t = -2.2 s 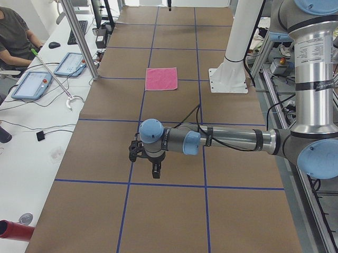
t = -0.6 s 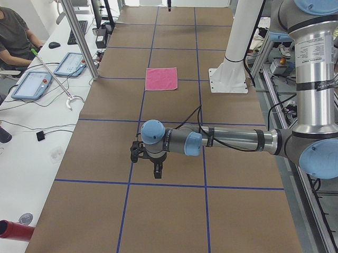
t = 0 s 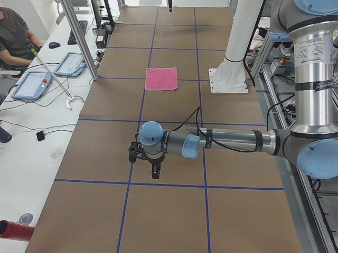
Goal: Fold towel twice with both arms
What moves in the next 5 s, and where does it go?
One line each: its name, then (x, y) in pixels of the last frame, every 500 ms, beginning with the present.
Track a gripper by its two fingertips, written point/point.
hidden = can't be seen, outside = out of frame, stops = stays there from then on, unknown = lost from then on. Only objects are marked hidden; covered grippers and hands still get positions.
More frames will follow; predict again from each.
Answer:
robot's right gripper: (171, 13)/(171, 10) (170, 19)/(170, 16) (168, 34)/(170, 32) (170, 52)/(174, 50) (175, 64)/(181, 62) (175, 67)/(182, 65) (175, 69)/(181, 66) (174, 69)/(180, 67) stops

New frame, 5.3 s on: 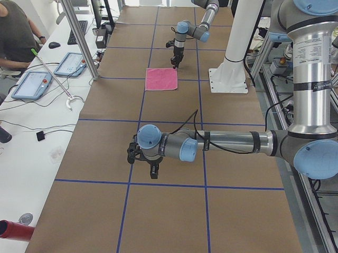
robot's left gripper: (156, 174)/(157, 156) (155, 174)/(157, 156) (150, 158)/(149, 142) (154, 124)/(149, 110) (165, 100)/(159, 89) (177, 92)/(171, 82) (180, 88)/(174, 79) (181, 88)/(176, 80) (181, 88)/(177, 81) (181, 88)/(178, 84) (180, 86)/(180, 86)
robot's right gripper: (174, 70)/(177, 68) (175, 69)/(175, 69) (175, 67)/(175, 67) (177, 64)/(177, 64) stops

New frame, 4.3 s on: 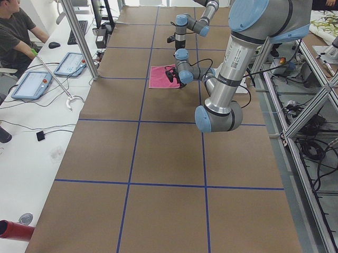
robot's left gripper: (181, 88)/(178, 83) (180, 87)/(179, 85) (180, 85)/(179, 85) (181, 82)/(180, 82) (182, 80)/(182, 80) (183, 81)/(183, 81) (181, 80)/(181, 80) (167, 79)/(167, 79) (162, 82)/(162, 82) (159, 83)/(159, 82) (156, 83)/(156, 83)
robot's right gripper: (179, 64)/(179, 64) (179, 64)/(179, 64) (179, 64)/(179, 64) (179, 64)/(179, 64) (182, 63)/(182, 63) (184, 62)/(184, 62) (179, 61)/(179, 61) (170, 61)/(170, 61) (165, 62)/(165, 62) stops

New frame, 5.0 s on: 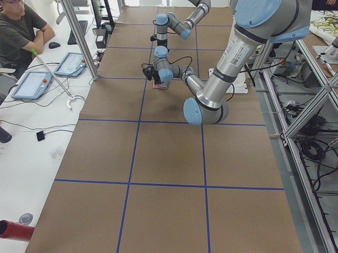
pink and grey towel: (161, 76) (160, 77) (160, 77) (160, 77) (160, 77) (160, 77) (160, 77) (163, 77) (168, 77) (173, 77) (177, 78)
robot's left gripper: (156, 83)/(156, 83) (156, 84)/(155, 84) (156, 84)/(155, 84) (158, 87)/(153, 80) (156, 86)/(152, 79) (155, 86)/(150, 78) (155, 86)/(150, 78) (155, 86)/(150, 78) (155, 84)/(150, 77) (156, 82)/(151, 74) (157, 82)/(152, 75)
robot's right gripper: (163, 63)/(163, 63) (162, 64)/(162, 64) (161, 64)/(162, 64) (157, 64)/(165, 61) (158, 65)/(167, 62) (162, 68)/(171, 67) (164, 69)/(173, 68) (168, 69)/(169, 69) (172, 67)/(172, 67) (184, 69)/(185, 69) (191, 71)/(192, 71)

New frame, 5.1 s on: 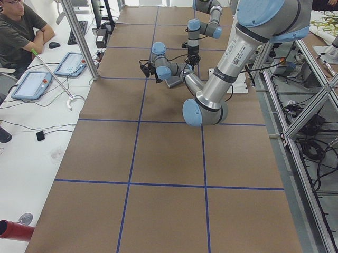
pink and grey towel: (178, 78) (178, 78) (178, 78) (178, 78) (178, 78) (178, 78) (176, 78) (171, 79) (166, 80) stops
robot's left gripper: (157, 83)/(152, 76) (163, 84)/(159, 77) (171, 87)/(168, 81) (173, 88)/(169, 83) (173, 88)/(171, 84) (172, 87)/(171, 86) (170, 84)/(170, 84) (157, 79)/(157, 78) (149, 78)/(148, 73) (157, 82)/(152, 72) (176, 87)/(171, 78)
robot's right gripper: (192, 72)/(193, 72) (181, 67)/(189, 66) (175, 64)/(185, 63) (175, 65)/(185, 63) (174, 64)/(184, 62) (170, 61)/(180, 59) (167, 58)/(176, 56) (165, 57)/(175, 55) (165, 56)/(175, 55) (163, 54)/(173, 53) (159, 51)/(168, 49)

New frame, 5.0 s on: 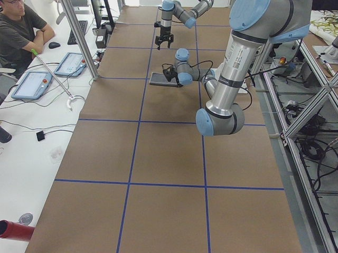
pink and grey towel: (166, 80) (166, 80) (166, 80) (165, 79) (164, 79) (160, 78) (155, 78) (153, 79) (151, 80) stops
robot's left gripper: (177, 87)/(171, 78) (184, 88)/(180, 81) (182, 87)/(179, 82) (180, 84)/(180, 83) (177, 78)/(177, 78) (158, 72)/(157, 72) (151, 70)/(150, 70) (146, 73)/(146, 72) (144, 74)/(144, 74) (142, 78)/(142, 77) (143, 85)/(138, 79)

